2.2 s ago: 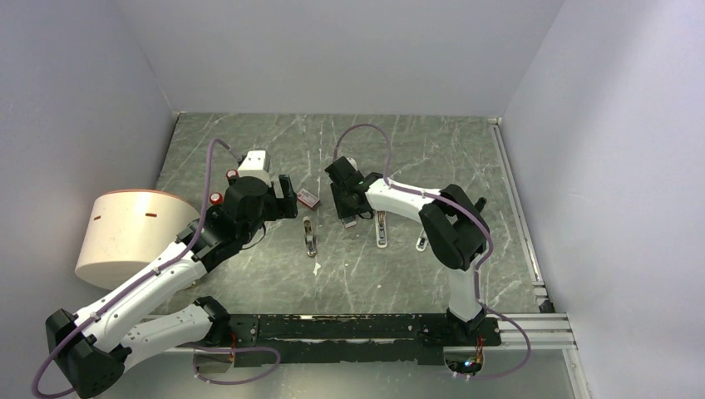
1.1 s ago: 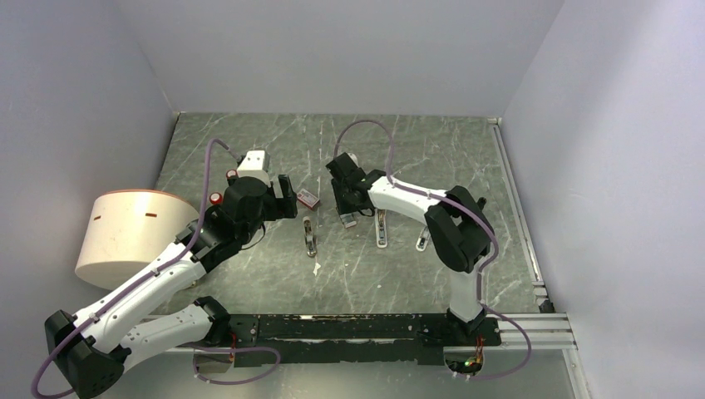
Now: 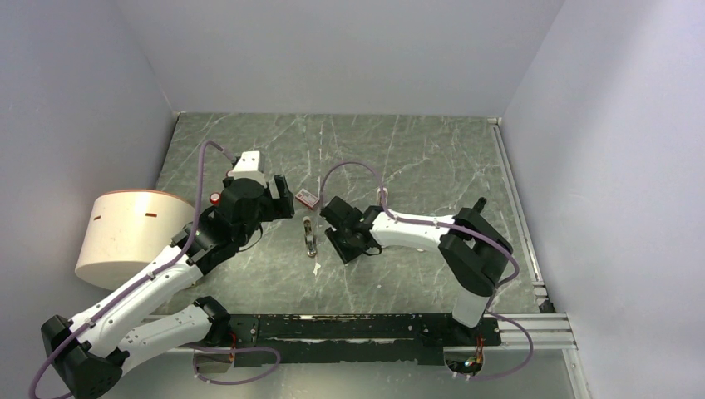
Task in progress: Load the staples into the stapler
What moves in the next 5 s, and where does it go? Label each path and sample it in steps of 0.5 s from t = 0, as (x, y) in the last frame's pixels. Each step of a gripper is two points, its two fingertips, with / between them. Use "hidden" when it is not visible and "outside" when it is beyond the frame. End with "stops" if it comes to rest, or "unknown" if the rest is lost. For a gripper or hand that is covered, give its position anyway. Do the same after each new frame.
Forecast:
robot's left gripper: (260, 195)/(292, 194) (259, 195)/(291, 194) (259, 195)/(291, 194) (259, 195)/(291, 194) (259, 195)/(291, 194) (259, 195)/(291, 194) (259, 195)/(291, 194) (253, 190)/(286, 188) (245, 190)/(278, 186) stops
robot's right gripper: (344, 259)/(351, 254) (343, 253)/(354, 248) (347, 255)/(360, 249) (349, 261)/(363, 255) (351, 261)/(359, 258) (350, 259)/(355, 256) (351, 254)/(354, 253) (327, 240)/(331, 239) (309, 242)/(313, 241) (307, 241)/(311, 240) (305, 238)/(309, 237)

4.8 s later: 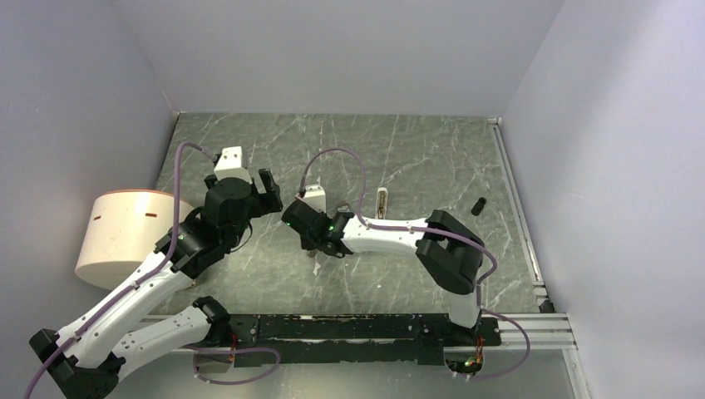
robot's right gripper: (306, 238)/(309, 237) (308, 240)/(312, 239) (308, 240)/(312, 239) (308, 240)/(312, 239) (309, 242)/(313, 241) (309, 245)/(317, 242) (322, 218)/(329, 217) (344, 208)/(351, 207) stops

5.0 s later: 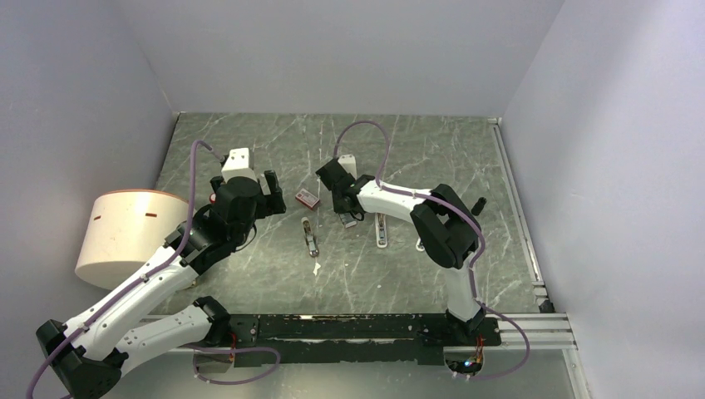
robot's right gripper: (343, 206)/(347, 206) (346, 206)/(350, 206) (349, 245)/(353, 243) (355, 257)/(362, 254) (352, 247)/(360, 244) (356, 252)/(365, 249) (357, 257)/(367, 254) stops

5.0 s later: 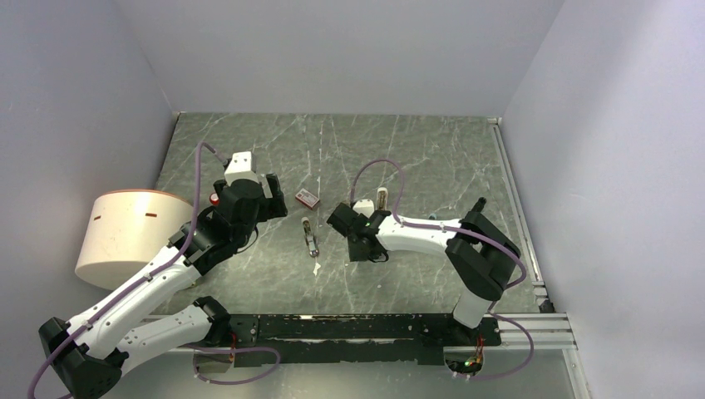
robot's right gripper: (358, 257)/(366, 256) (359, 255)/(363, 255) (377, 240)/(381, 240) (426, 237)/(430, 239) stops

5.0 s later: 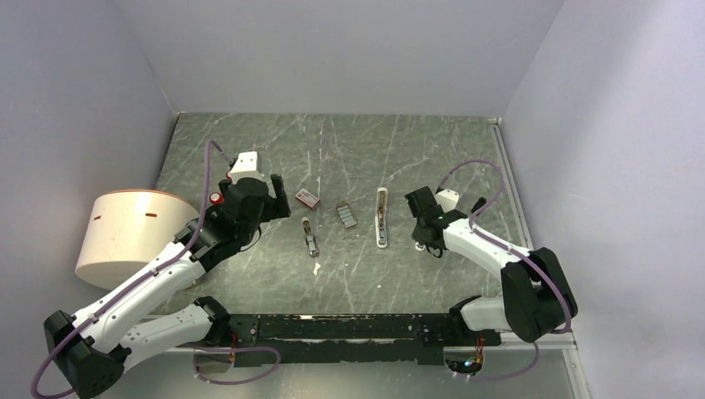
long white stapler: (381, 217) (381, 217) (381, 217) (381, 217) (381, 217) (381, 217) (381, 218) (379, 220) (379, 222) (379, 228) (379, 232)
robot's left gripper: (253, 198)/(285, 195) (253, 198)/(285, 195) (254, 198)/(286, 195) (268, 202)/(299, 201) (306, 213)/(333, 215) (327, 226)/(349, 224) (356, 240)/(369, 238) (372, 245)/(377, 244) stops
robot's right gripper: (423, 236)/(427, 238) (421, 239)/(427, 241) (422, 226)/(432, 231) (424, 207)/(443, 213) (380, 183)/(404, 184) (378, 191)/(390, 190) (377, 193)/(387, 192) (377, 195)/(386, 195) (376, 199)/(386, 200) (378, 211)/(387, 211) (378, 228)/(387, 229)

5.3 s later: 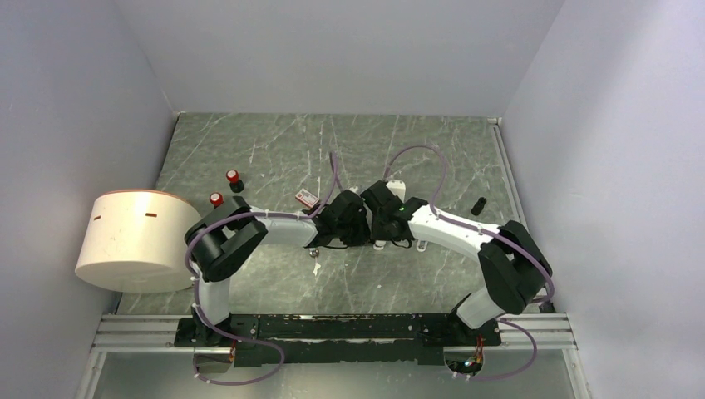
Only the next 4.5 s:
robot's left gripper: (374, 243)/(375, 243) (362, 241)/(365, 241) (353, 238)/(357, 238) (304, 202)/(318, 198) (278, 240)/(288, 236) (293, 252)/(300, 249) (302, 250)/(305, 249) (308, 250)/(309, 249) stops
robot's right gripper: (377, 235)/(386, 236) (376, 235)/(385, 236) (373, 230)/(390, 230) (344, 212)/(362, 211) (293, 219)/(311, 213) (302, 224)/(313, 219) (303, 222)/(311, 219) (304, 222)/(310, 220) (309, 230)/(316, 228) (312, 245)/(318, 243)

